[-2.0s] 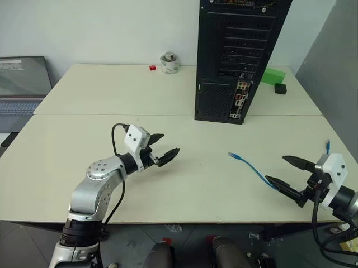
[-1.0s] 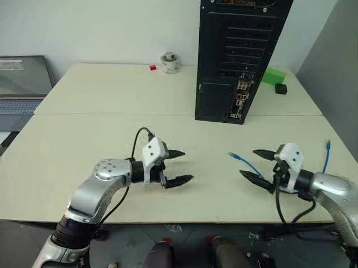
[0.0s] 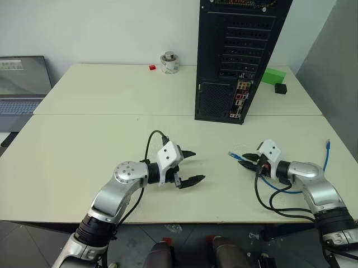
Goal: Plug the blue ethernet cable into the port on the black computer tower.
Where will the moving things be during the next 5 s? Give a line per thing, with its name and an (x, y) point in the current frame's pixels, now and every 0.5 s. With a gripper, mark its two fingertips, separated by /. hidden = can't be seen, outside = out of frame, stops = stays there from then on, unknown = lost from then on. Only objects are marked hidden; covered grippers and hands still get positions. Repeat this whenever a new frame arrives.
blue ethernet cable: (285, 178) (270, 172) (263, 175) (262, 175) (262, 176) (264, 174) (263, 171) (262, 171) (263, 167) (266, 159) (270, 146)
left gripper: (196, 154)/(205, 176) (196, 159)/(202, 181) (199, 161)/(201, 179) (200, 169)/(201, 174) (202, 168)/(203, 174) (206, 161)/(204, 168) (205, 155)/(203, 163) (204, 154)/(202, 161) (203, 146)/(203, 156) (203, 132)/(210, 147) (204, 118)/(215, 135)
right gripper: (242, 156)/(238, 161) (220, 160)/(219, 162) (211, 169)/(211, 172) (210, 170)/(211, 173) (216, 161)/(217, 175) (214, 155)/(209, 169) (209, 157)/(205, 167) (204, 157)/(202, 162) (210, 147)/(208, 151) (224, 123)/(222, 127) (235, 100)/(234, 104)

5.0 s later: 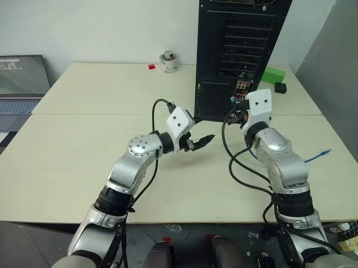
blue ethernet cable: (270, 146) (270, 145) (270, 145) (270, 145) (270, 145) (269, 145) (267, 144) (266, 143) (263, 142) (259, 140) (256, 138)
left gripper: (204, 118)/(215, 135) (202, 107)/(216, 122) (202, 104)/(216, 118) (201, 104)/(215, 118) (201, 103)/(215, 117) (201, 103)/(214, 116) (201, 103)/(215, 117) (201, 103)/(215, 117) (199, 104)/(212, 117) (196, 104)/(209, 118) (194, 104)/(206, 118)
right gripper: (235, 100)/(234, 104) (240, 98)/(239, 101) (241, 97)/(239, 100) (240, 97)/(239, 100) (240, 97)/(239, 99) (240, 96)/(238, 99) (239, 95)/(237, 98) (237, 94)/(235, 97) (234, 93)/(232, 96) (231, 92)/(230, 95) (228, 91)/(227, 94)

